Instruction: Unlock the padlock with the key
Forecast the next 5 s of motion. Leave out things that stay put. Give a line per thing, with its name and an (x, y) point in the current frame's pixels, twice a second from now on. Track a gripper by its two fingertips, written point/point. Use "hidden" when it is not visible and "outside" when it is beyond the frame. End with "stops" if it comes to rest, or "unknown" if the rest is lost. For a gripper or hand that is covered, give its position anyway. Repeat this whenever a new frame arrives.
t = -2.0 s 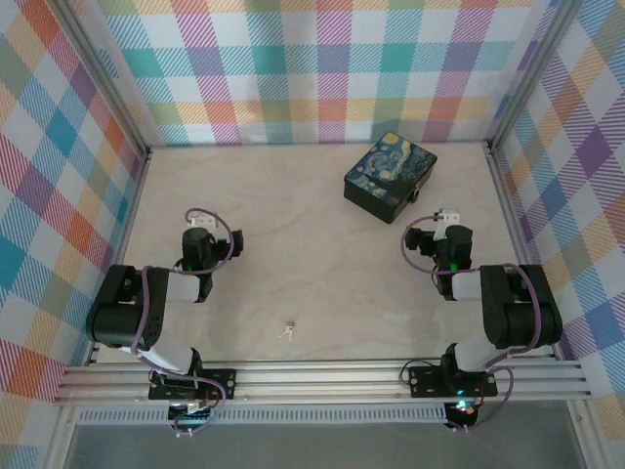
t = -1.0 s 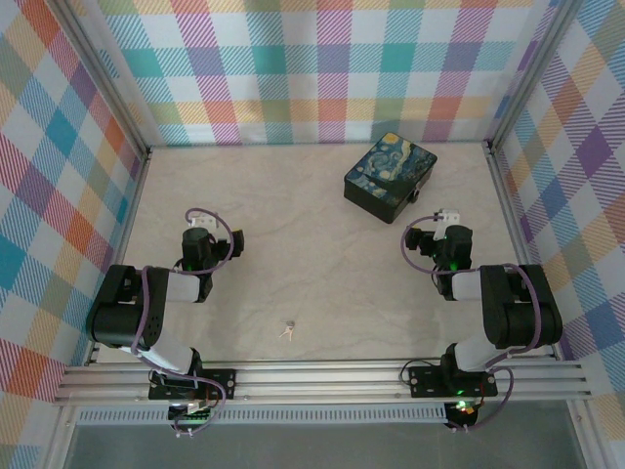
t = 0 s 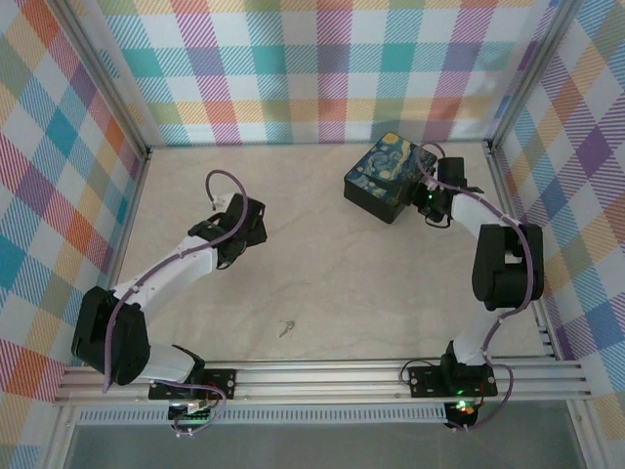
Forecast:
Starry Night tin box: (390, 177) (388, 177) (365, 190) (307, 222) (307, 222) (319, 220) (325, 219) stops
small padlock: (414, 195) hidden hidden (325, 245) (326, 245) (328, 247) stops
robot's left gripper: (218, 235)/(252, 227) (227, 238)/(262, 231) (227, 238)/(262, 230) (244, 247)/(277, 236) (257, 241)/(287, 228) (273, 221)/(300, 210) (270, 221)/(298, 209) (230, 254)/(260, 238) (217, 269)/(245, 250) (215, 268)/(243, 248) (213, 266)/(241, 245)
robot's right gripper: (402, 198)/(421, 208) (398, 184)/(414, 195) (371, 198)/(384, 205) (311, 234)/(330, 241) (335, 193)/(359, 195) (343, 212)/(362, 213) (355, 218)/(379, 219) (311, 277)/(326, 270) (285, 324)/(301, 314) (285, 327)/(299, 318) (289, 332)/(302, 323)

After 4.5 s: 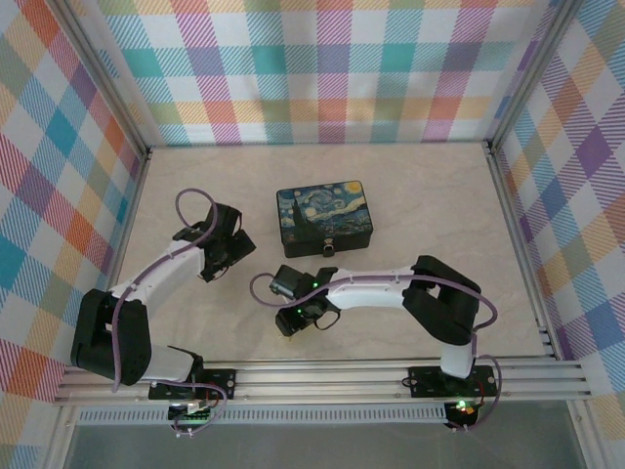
small keys on a ring: (288, 329) (291, 328) (293, 326) (297, 322) (299, 313) (297, 310) (298, 312) (299, 315) (300, 318) (307, 306) (314, 294)
robot's left gripper: (215, 268)/(243, 248) (213, 265)/(241, 245) (213, 266)/(241, 245) (238, 292)/(266, 275) (249, 301)/(272, 282) (249, 299)/(274, 280) (246, 291)/(267, 269) (234, 291)/(254, 268) (230, 291)/(251, 268) (261, 298)/(282, 278) (271, 296)/(288, 273)
robot's right gripper: (285, 328)/(299, 319) (289, 332)/(302, 323) (290, 325)/(300, 320) (296, 315)/(301, 314) (303, 307)/(306, 306) (303, 303)/(313, 301) (298, 303)/(310, 299) (292, 310)/(302, 305) (299, 307)/(303, 305) (315, 297)/(315, 297) (318, 289)/(318, 289)

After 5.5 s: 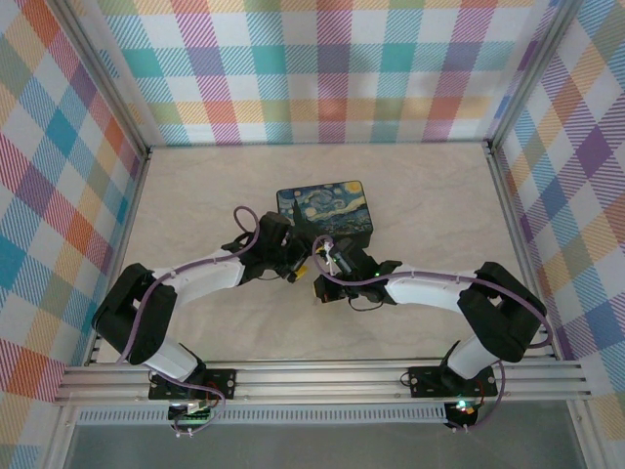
small keys on a ring: (316, 292) (319, 291) (318, 288) (315, 285) (312, 281) (310, 280) stops
robot's left gripper: (307, 267)/(320, 249) (299, 271)/(310, 258) (303, 270)/(311, 262) (305, 269)/(310, 263) (307, 267)/(309, 264) (307, 267)/(307, 267) (302, 270)/(311, 260) (306, 265)/(310, 260) (302, 263)/(304, 260) stops
robot's right gripper: (316, 289)/(316, 289) (322, 284)/(322, 284) (318, 282)/(319, 282) (317, 278)/(317, 278) (314, 275)/(315, 275) (315, 274)/(316, 273) (313, 275)/(313, 275) stops

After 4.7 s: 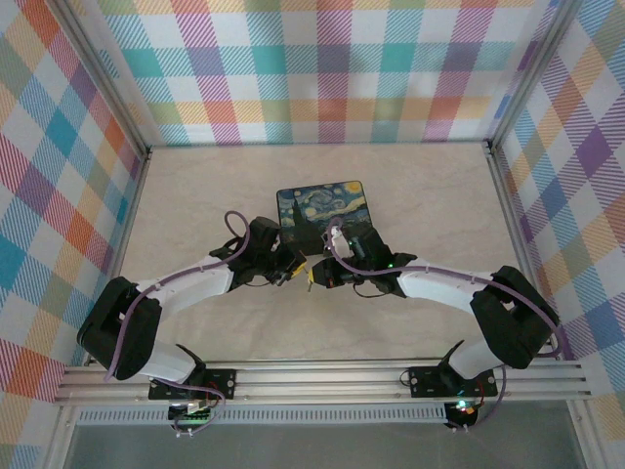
small keys on a ring: (309, 279) (305, 281) (302, 281) (301, 279) (301, 279) (301, 279) (305, 278) (313, 273) (321, 264) (324, 255) (321, 252)
robot's left gripper: (302, 265)/(304, 262) (304, 263)/(304, 263) (295, 267)/(295, 267) (295, 268)/(295, 268) (296, 267)/(296, 267) (296, 268)/(296, 268) (296, 267)/(298, 265) (291, 261)/(301, 252) (310, 244)/(319, 239) stops
robot's right gripper: (311, 274)/(311, 274) (310, 273)/(311, 273) (318, 271)/(326, 268) (301, 281)/(309, 274) (296, 278)/(303, 272) (301, 274)/(302, 273) (304, 272)/(304, 272) (312, 269)/(312, 269) (326, 255)/(326, 255) (325, 250)/(325, 250) (321, 247)/(321, 247)

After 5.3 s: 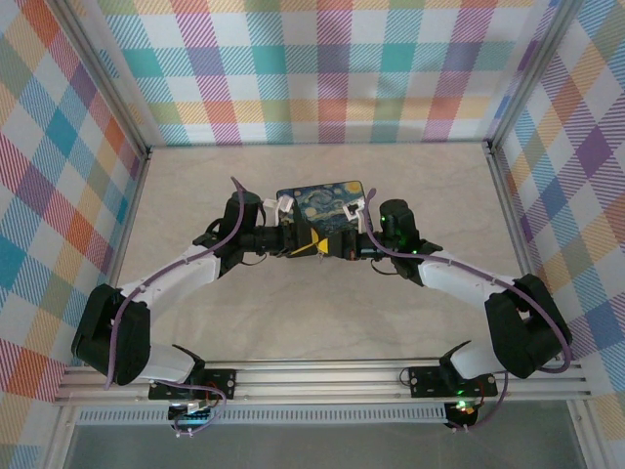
small keys on a ring: (319, 251) (318, 250) (318, 249) (314, 246) (310, 245) (308, 246) (309, 244) stops
robot's left gripper: (312, 241)/(317, 238) (314, 239)/(317, 238) (316, 237)/(316, 237) (307, 239)/(307, 239) (307, 231)/(307, 231) (306, 230)/(306, 230) (306, 230)/(306, 230) (306, 230)/(306, 230) (306, 231)/(306, 231) (306, 231)/(306, 231) (301, 234)/(309, 225)

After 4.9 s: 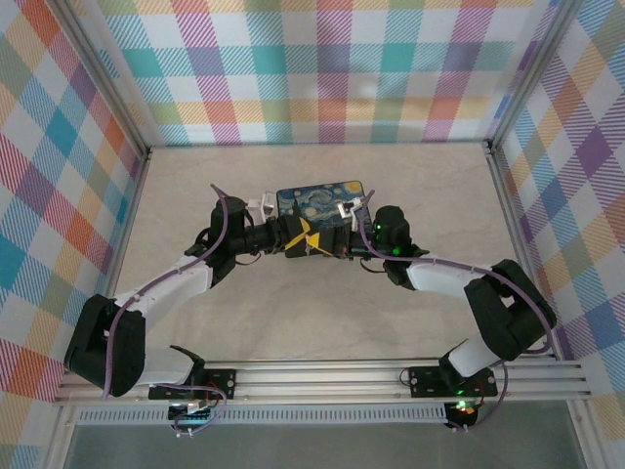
Starry Night tin box: (324, 218) (324, 218) (324, 218) (324, 217) (322, 218) (318, 221) (313, 223) (313, 230) (313, 238) (312, 244) (313, 245)
small keys on a ring: (308, 243) (328, 241) (368, 239) (369, 243) (370, 247) (371, 252) (372, 257) (371, 260) (369, 263) (368, 266) (367, 269)
robot's left gripper: (303, 232)/(308, 227) (298, 239)/(311, 229) (314, 265)/(334, 262) (321, 253)/(340, 250) (323, 250)/(335, 248) (315, 252)/(323, 251) (307, 251)/(316, 251) (304, 252)/(313, 254) (301, 254)/(311, 255) (301, 255)/(311, 256) (306, 259)/(316, 258)
robot's right gripper: (310, 241)/(310, 241) (333, 241)/(333, 241) (369, 239)/(369, 239) (370, 244)/(370, 244) (371, 246)/(371, 246) (372, 251)/(372, 251) (374, 257)/(374, 257) (373, 260)/(373, 260) (370, 264)/(370, 264) (370, 265)/(370, 265) (366, 269)/(366, 269)

